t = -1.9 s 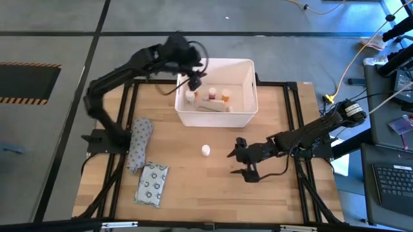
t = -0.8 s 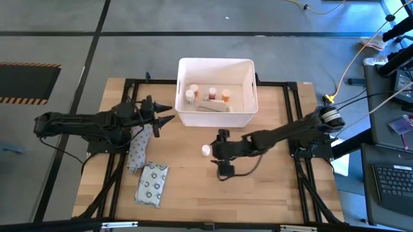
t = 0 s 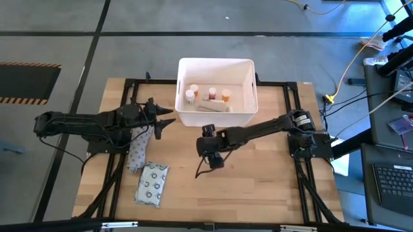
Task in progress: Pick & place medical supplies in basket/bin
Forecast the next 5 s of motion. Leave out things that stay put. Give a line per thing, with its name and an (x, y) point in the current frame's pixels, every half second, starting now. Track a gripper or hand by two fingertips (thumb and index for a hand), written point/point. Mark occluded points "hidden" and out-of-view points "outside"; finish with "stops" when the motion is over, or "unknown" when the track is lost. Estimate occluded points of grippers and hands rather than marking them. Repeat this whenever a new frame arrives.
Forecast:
robot's right gripper: (206, 153)/(204, 140) (206, 154)/(204, 141) (206, 157)/(204, 145) (206, 155)/(204, 146) (208, 155)/(207, 149) (203, 135)/(203, 127) (214, 94)/(218, 87) (217, 90)/(221, 85) (219, 97)/(222, 92) stops

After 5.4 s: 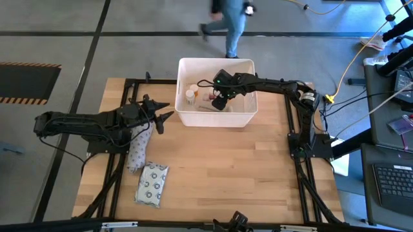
robot's left gripper: (170, 104)/(174, 111) (170, 104)/(174, 111) (170, 104)/(174, 111) (170, 104)/(174, 111) (170, 104)/(174, 111) (170, 104)/(174, 111) (175, 112)/(177, 121) (173, 118)/(174, 126) (168, 148)/(168, 156) (146, 179)/(146, 179) (144, 184)/(144, 184)
robot's right gripper: (218, 101)/(224, 93) (218, 101)/(224, 93) (215, 97)/(221, 89) (216, 93)/(223, 84) (234, 109)/(241, 97) (249, 155)/(254, 143) (246, 173)/(248, 161) (247, 172)/(248, 160) (247, 171)/(248, 158) stops

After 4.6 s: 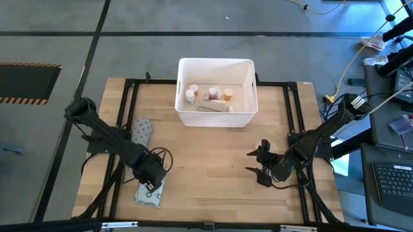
flat grey packet with ring pattern: (152, 184) (152, 184) (172, 179) (197, 166) (198, 166) (198, 166) (198, 166) (200, 167) (201, 169) stops
robot's left gripper: (145, 180)/(145, 180) (147, 184)/(147, 184) (171, 176)/(171, 176) (200, 159)/(200, 159) (180, 153)/(180, 154) (177, 164)/(177, 164) (180, 160)/(180, 160) (188, 162)/(188, 162) (189, 163)/(189, 163) stops
robot's right gripper: (245, 168)/(247, 155) (245, 168)/(247, 155) (245, 168)/(247, 156) (245, 168)/(247, 155) (238, 162)/(242, 153) (224, 161)/(228, 154) (217, 163)/(221, 156) (210, 161)/(214, 157) (209, 165)/(213, 161) stops

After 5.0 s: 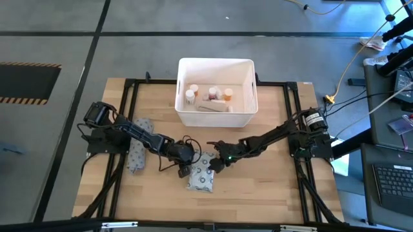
flat grey packet with ring pattern: (202, 171) (202, 172) (202, 173) (203, 173) (208, 152) (218, 100) (221, 76) (221, 75) (221, 80) stops
human hand: outside outside outside outside outside outside outside (254, 227)/(253, 215) (250, 222)/(249, 210) (248, 220)/(247, 210) (248, 219)/(246, 208)
robot's left gripper: (192, 164)/(192, 164) (193, 164)/(193, 164) (196, 162)/(196, 162) (191, 152)/(192, 156) (185, 135)/(185, 139) (182, 130)/(183, 133) stops
robot's right gripper: (209, 167)/(215, 163) (203, 168)/(208, 163) (203, 168)/(205, 165) (204, 171)/(206, 166) (211, 163)/(209, 157) (222, 105)/(224, 95) (224, 78)/(227, 70) (224, 76)/(224, 68) (226, 81)/(225, 73) (225, 82)/(224, 74) (226, 82)/(225, 70)

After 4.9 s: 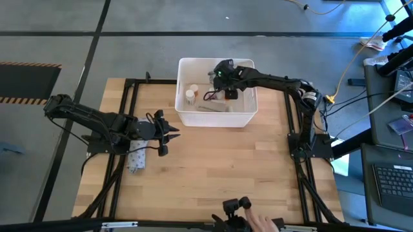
robot's left gripper: (180, 130)/(180, 134) (180, 130)/(180, 134) (180, 130)/(180, 134) (179, 129)/(180, 133) (179, 131)/(180, 134) (181, 118)/(182, 122) (169, 103)/(170, 107) (160, 104)/(161, 107) (160, 106)/(160, 108) (158, 103)/(160, 106) (158, 102)/(159, 105)
robot's right gripper: (226, 83)/(224, 72) (225, 78)/(225, 66) (223, 80)/(222, 68) (219, 72)/(220, 59) (238, 95)/(242, 81) (258, 125)/(256, 112) (269, 130)/(267, 116) (266, 130)/(265, 117) (260, 132)/(259, 119) (258, 127)/(259, 115) (258, 127)/(260, 114)

